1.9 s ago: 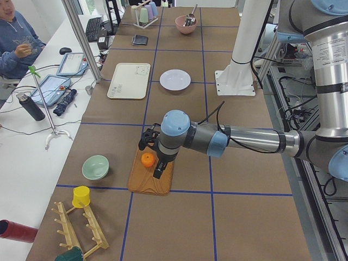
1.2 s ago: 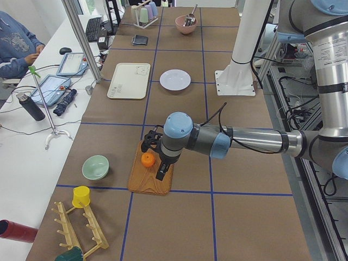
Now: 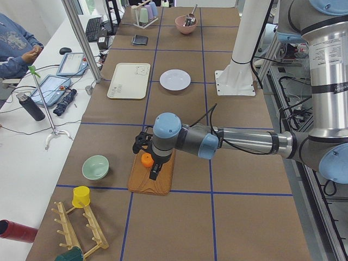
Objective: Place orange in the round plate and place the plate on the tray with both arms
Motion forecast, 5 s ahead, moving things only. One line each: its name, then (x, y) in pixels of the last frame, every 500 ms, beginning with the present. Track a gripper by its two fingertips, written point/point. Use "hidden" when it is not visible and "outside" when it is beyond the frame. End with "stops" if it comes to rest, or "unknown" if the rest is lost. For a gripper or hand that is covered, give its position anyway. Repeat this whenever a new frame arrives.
orange: (148, 159) (148, 159) (148, 160) (148, 161) (148, 151) (149, 128) (160, 104) (172, 79) (175, 77) stops
robot's left gripper: (154, 176)/(162, 159) (144, 164)/(150, 149) (140, 164)/(146, 151) (142, 167)/(148, 154) (143, 164)/(147, 155) (144, 136)/(146, 126) (159, 94)/(158, 86) (171, 80)/(170, 73) (178, 81)/(176, 74) stops

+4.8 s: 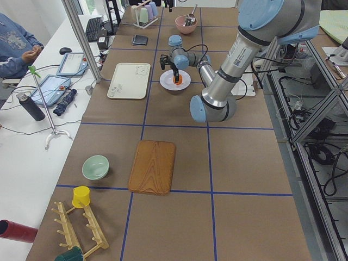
robot's left gripper: (176, 83)/(175, 76) (176, 81)/(174, 72) (175, 78)/(173, 67) (169, 90)/(170, 79) (161, 109)/(166, 98) (161, 123)/(166, 111) stops
robot's right gripper: (170, 12)/(166, 8) (170, 13)/(166, 9) (169, 16)/(165, 12) (169, 27)/(167, 24) (173, 40)/(173, 39) (179, 56)/(181, 58) (179, 59)/(181, 64) (180, 65)/(183, 69) (179, 67)/(181, 71) (177, 69)/(180, 72) (177, 71)/(179, 74)

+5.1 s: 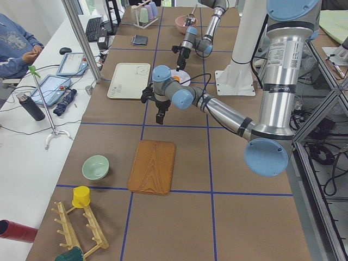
orange: (175, 82) hidden hidden hidden hidden (148, 73) (134, 75) (125, 76) stops
round white plate: (175, 80) (175, 79) (174, 78) (173, 76) (167, 73) (153, 70) (138, 73) (130, 74) stops
robot's right gripper: (177, 72)/(179, 74) (178, 73)/(178, 74) (176, 71)/(177, 72) (176, 71)/(177, 71) (172, 65)/(173, 66) (156, 63)/(157, 63) (141, 67)/(141, 68) (138, 70)/(139, 70) (138, 70)/(139, 71) (145, 65)/(151, 72) (160, 62)/(166, 66)

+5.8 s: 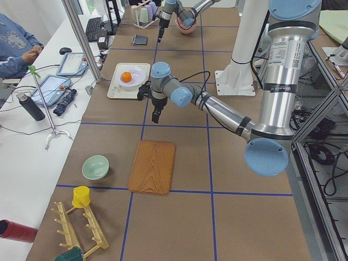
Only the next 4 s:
robot's left gripper: (156, 122)/(161, 110) (155, 126)/(161, 114) (151, 133)/(158, 122) (153, 135)/(159, 123) (152, 134)/(158, 122) (152, 134)/(158, 122) (152, 136)/(158, 124) (149, 143)/(154, 129) (150, 145)/(154, 131)
robot's right gripper: (158, 44)/(159, 41) (158, 25)/(156, 20) (161, 16)/(159, 11) (164, 18)/(162, 13) (165, 18)/(163, 14) (165, 19)/(163, 14) (165, 18)/(163, 13) stops

